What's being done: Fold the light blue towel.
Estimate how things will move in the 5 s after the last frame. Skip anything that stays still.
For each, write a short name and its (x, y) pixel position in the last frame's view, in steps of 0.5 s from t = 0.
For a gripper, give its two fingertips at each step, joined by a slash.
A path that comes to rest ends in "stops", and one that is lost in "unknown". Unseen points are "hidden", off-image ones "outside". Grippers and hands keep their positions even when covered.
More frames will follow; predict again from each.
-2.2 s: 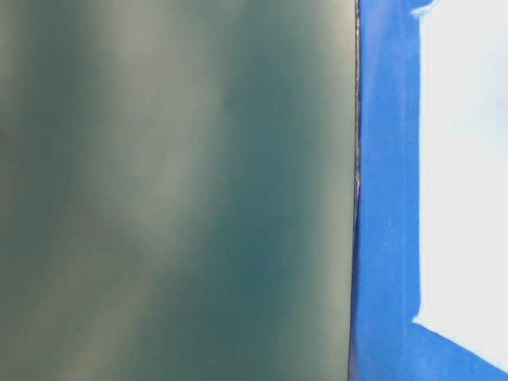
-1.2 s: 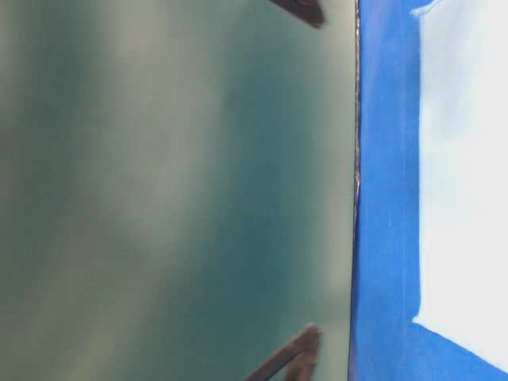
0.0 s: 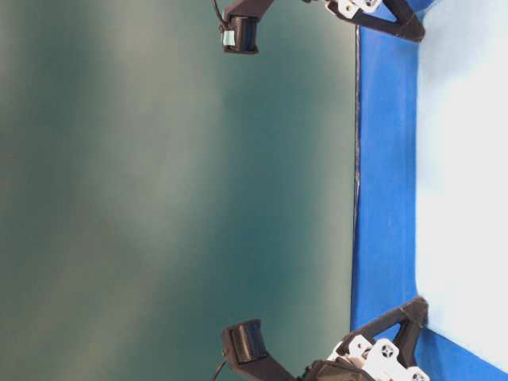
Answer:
light blue towel: (471, 176) (459, 177) (461, 175) (483, 182) (498, 185) (502, 183) (502, 183) (502, 183) (502, 181) (502, 179) (453, 176)
left gripper: (421, 299)/(425, 304) (401, 305)/(405, 310) (411, 314)/(416, 320) outside outside outside (464, 341)/(506, 366) (478, 350)/(506, 369) (491, 361)/(506, 373) (502, 373)/(506, 377) (394, 363)/(398, 368)
right gripper: (419, 40)/(423, 33) (388, 39)/(392, 33) (387, 25)/(391, 19) outside outside outside outside outside outside outside outside

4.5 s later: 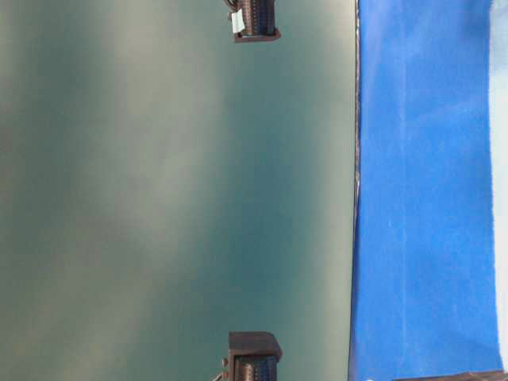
light blue towel: (502, 179) (452, 176) (406, 175) (379, 166) (374, 138) (386, 97) (392, 44) (412, 23) (449, 102) (455, 122) (460, 142)
left gripper: (502, 373)/(506, 377) (393, 363)/(397, 368) (299, 355)/(304, 362) (280, 327)/(287, 336) (277, 219)/(286, 229) (280, 82)/(291, 89) (295, 0)/(308, 2) outside (504, 139)/(506, 149) (479, 165)/(506, 178) (454, 191)/(506, 207)
right gripper: outside outside outside outside (252, 77)/(257, 71) (236, 124)/(241, 117) (245, 102)/(249, 96) outside (327, 149)/(331, 143) (334, 164)/(339, 158) (341, 179)/(346, 173)

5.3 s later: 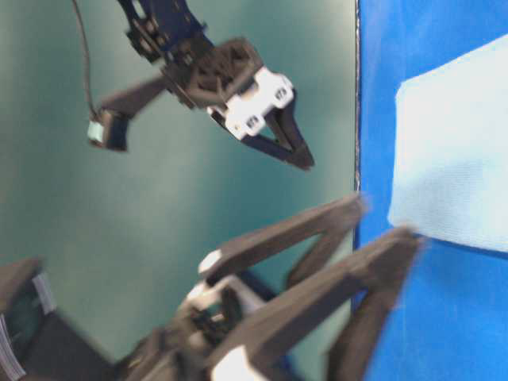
light blue towel: (464, 151) (464, 151) (464, 151) (464, 151) (464, 151) (463, 152) (462, 153) (456, 151) (446, 147) (447, 145) (467, 139)
left gripper: (362, 203)/(418, 236) (319, 253)/(360, 279) (276, 303)/(303, 323) (279, 307)/(293, 321) (348, 242)/(356, 250) (384, 220)/(389, 225) (398, 226)/(402, 231) (382, 222)/(386, 227) (366, 221)/(371, 225) (381, 230)/(387, 236) (451, 247)/(459, 255)
right gripper: (307, 169)/(313, 164) outside outside outside (383, 104)/(389, 98) (390, 109)/(396, 102) (402, 117)/(406, 109) (389, 109)/(393, 102) (373, 97)/(378, 91) (379, 83)/(385, 76) (422, 60)/(429, 51)

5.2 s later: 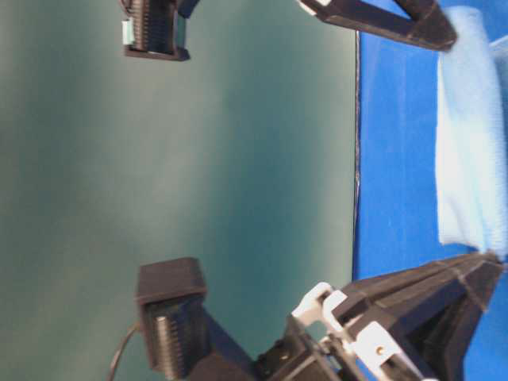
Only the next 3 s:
left gripper: (492, 256)/(501, 264) (506, 251)/(506, 260) (478, 245)/(506, 270) outside outside outside outside
right gripper: (448, 49)/(456, 39) (492, 52)/(500, 40) (488, 67)/(498, 54) outside outside outside outside

